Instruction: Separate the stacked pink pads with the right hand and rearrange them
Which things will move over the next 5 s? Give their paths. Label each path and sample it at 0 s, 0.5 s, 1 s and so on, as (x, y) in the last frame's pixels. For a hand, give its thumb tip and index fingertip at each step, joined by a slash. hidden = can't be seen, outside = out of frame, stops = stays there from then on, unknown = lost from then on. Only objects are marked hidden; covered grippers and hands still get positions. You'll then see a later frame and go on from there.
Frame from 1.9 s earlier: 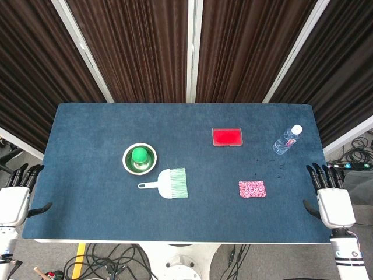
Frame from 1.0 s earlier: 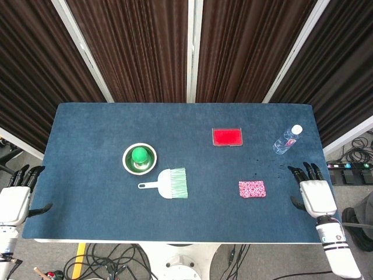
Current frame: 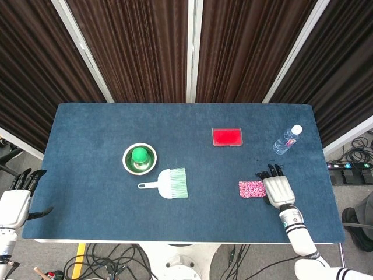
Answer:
pink patterned pad: (252, 189) (252, 189) (252, 189) (252, 189) (252, 189) (252, 189) (252, 185) (249, 173) (244, 165) (241, 167) (241, 167)
right robot hand: (265, 197)/(256, 174) (256, 197)/(249, 174) (256, 198)/(249, 176) (255, 198)/(248, 177) (255, 198)/(248, 178) (254, 198)/(249, 178) (253, 194)/(248, 174) (250, 183)/(244, 163) (247, 174)/(240, 155) (244, 176)/(237, 156) (247, 177)/(237, 153)

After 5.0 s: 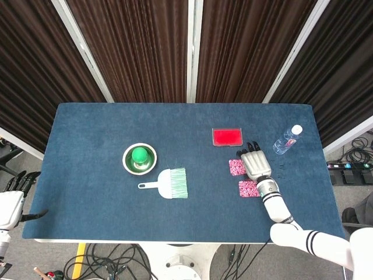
pink patterned pad: (252, 189) (252, 189) (252, 189) (252, 189) (252, 189) (252, 189) (252, 189) (250, 187) (238, 186) (224, 186) (222, 186)
left robot hand: (48, 210)/(40, 173) (50, 212)/(44, 174) (52, 213)/(46, 176) (53, 214)/(48, 177) (52, 214)/(46, 176) (51, 214)/(46, 176) (51, 215)/(47, 177) (51, 215)/(46, 177) (51, 215)/(45, 176) (49, 214)/(43, 176) (48, 215)/(42, 176)
right robot hand: (247, 177)/(237, 153) (255, 192)/(246, 170) (259, 198)/(251, 176) (257, 198)/(249, 177) (255, 198)/(247, 178) (254, 198)/(246, 179) (254, 197)/(247, 179) (251, 196)/(245, 177) (240, 195)/(232, 176) (227, 194)/(218, 176) (226, 194)/(215, 173)

